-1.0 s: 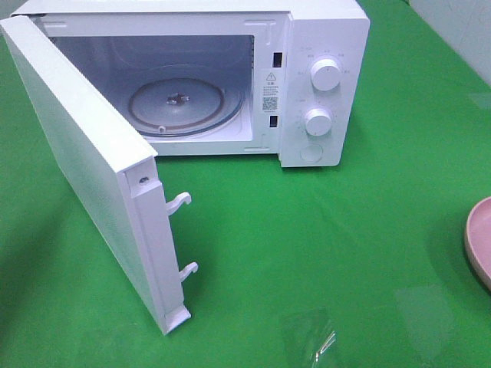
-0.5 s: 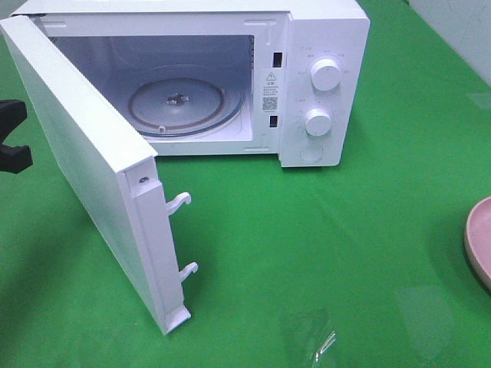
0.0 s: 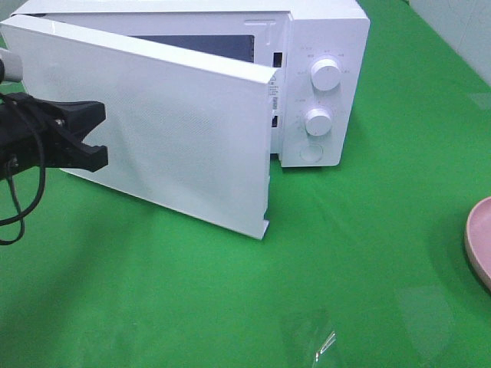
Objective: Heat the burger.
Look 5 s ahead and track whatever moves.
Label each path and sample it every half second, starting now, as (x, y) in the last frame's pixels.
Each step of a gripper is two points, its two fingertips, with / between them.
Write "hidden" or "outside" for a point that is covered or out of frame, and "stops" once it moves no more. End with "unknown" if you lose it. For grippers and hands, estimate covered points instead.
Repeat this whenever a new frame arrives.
white microwave door: (149, 124) (153, 113) (156, 102) (159, 95) stops
black robot gripper: (104, 111)/(106, 156) (154, 99)/(163, 139) (204, 86)/(219, 121) (240, 82)/(259, 112) (259, 101)/(271, 129) (242, 145)/(238, 181) (148, 156)/(137, 209) outside outside outside outside

